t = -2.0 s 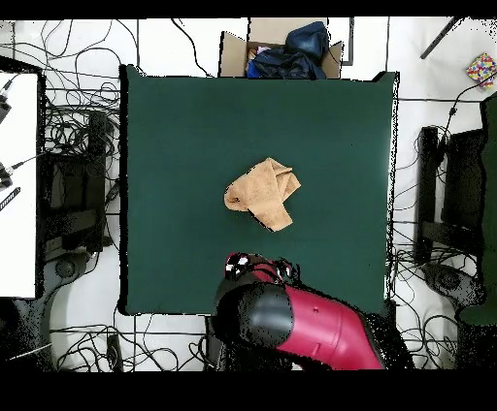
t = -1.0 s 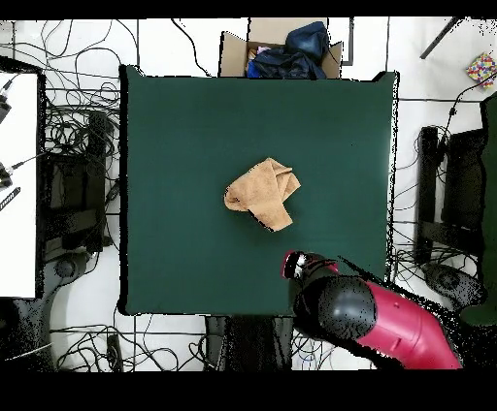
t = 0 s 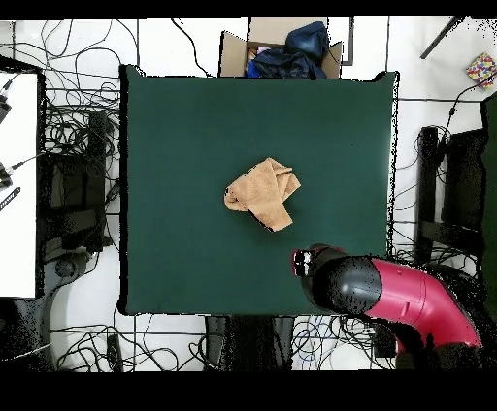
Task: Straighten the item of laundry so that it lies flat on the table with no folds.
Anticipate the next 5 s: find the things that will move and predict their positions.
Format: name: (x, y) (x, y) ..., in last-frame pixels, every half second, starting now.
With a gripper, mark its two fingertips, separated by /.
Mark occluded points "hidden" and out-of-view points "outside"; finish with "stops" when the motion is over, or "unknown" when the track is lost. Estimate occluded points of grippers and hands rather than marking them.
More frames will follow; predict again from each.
robot gripper: (307, 253)/(311, 275) (307, 248)/(310, 270) (306, 242)/(309, 264) (308, 237)/(311, 258) (306, 230)/(310, 252) (301, 222)/(305, 244) (295, 213)/(299, 235) (296, 207)/(301, 229) (299, 206)/(304, 228) (302, 204)/(307, 226) (296, 195)/(301, 216)

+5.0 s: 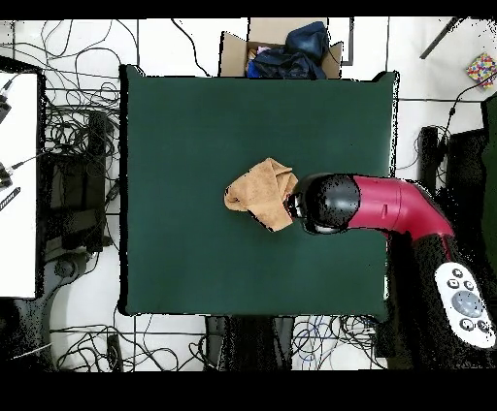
robot gripper: (298, 195)/(303, 217) (281, 188)/(287, 209) (272, 188)/(278, 209) (275, 188)/(281, 209) (282, 187)/(288, 209) (283, 187)/(288, 209) (277, 189)/(283, 211) (271, 193)/(279, 214) (270, 196)/(278, 216) stops

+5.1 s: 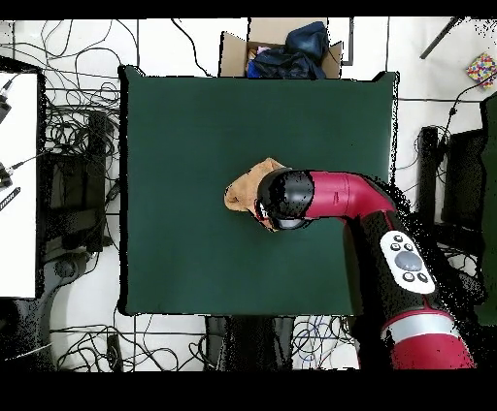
robot gripper: (270, 199)/(279, 219) (268, 206)/(277, 225) (270, 209)/(278, 228) (271, 210)/(280, 229) (271, 210)/(279, 229) (270, 211)/(278, 230) (267, 211)/(276, 229) (268, 213)/(275, 227) (270, 217)/(273, 222) (271, 217)/(273, 221) (274, 208)/(276, 212)

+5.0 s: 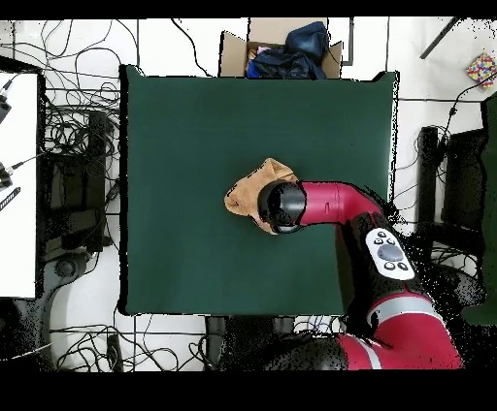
robot gripper: (274, 208)/(276, 212) (277, 203)/(279, 207) (278, 201)/(281, 205) (277, 201)/(279, 204) (268, 200)/(270, 204) (256, 200)/(259, 204) (256, 200)/(259, 204) (258, 203)/(260, 207) (260, 213)/(263, 217) (262, 224)/(265, 228) (263, 232)/(266, 236)

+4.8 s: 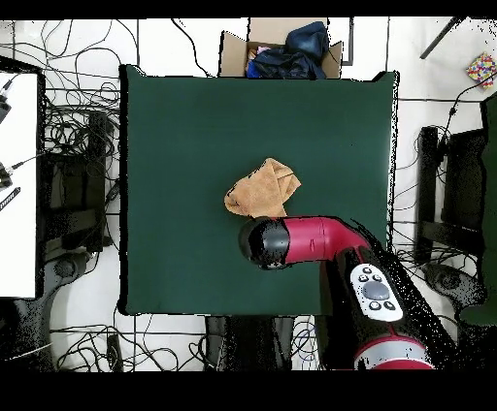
robot gripper: (263, 231)/(266, 235) (263, 233)/(267, 238) (262, 233)/(269, 242) (265, 238)/(276, 249) (270, 242)/(285, 253) (274, 243)/(289, 255) (272, 243)/(287, 254) (264, 242)/(280, 252) (262, 242)/(279, 250) (262, 241)/(280, 246) (262, 237)/(280, 241)

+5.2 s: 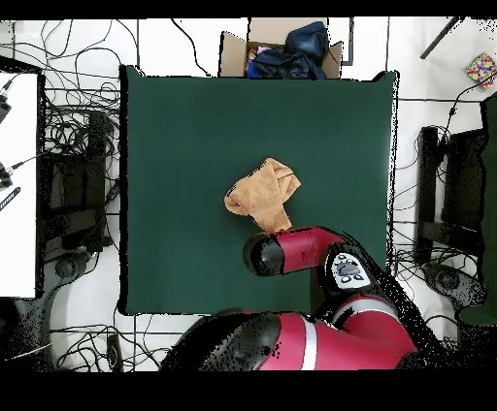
tan towel: (264, 195) (264, 195) (264, 195) (264, 191) (264, 189) (263, 188) (263, 187) (261, 187) (259, 186) stops
robot gripper: (262, 236)/(280, 238) (265, 236)/(283, 235) (266, 233)/(284, 231) (273, 224)/(289, 219) (278, 216)/(294, 208) (281, 213)/(294, 206) (283, 212)/(289, 208) (279, 212)/(283, 209) (271, 212)/(275, 209) (263, 212)/(267, 209) (262, 212)/(266, 209)

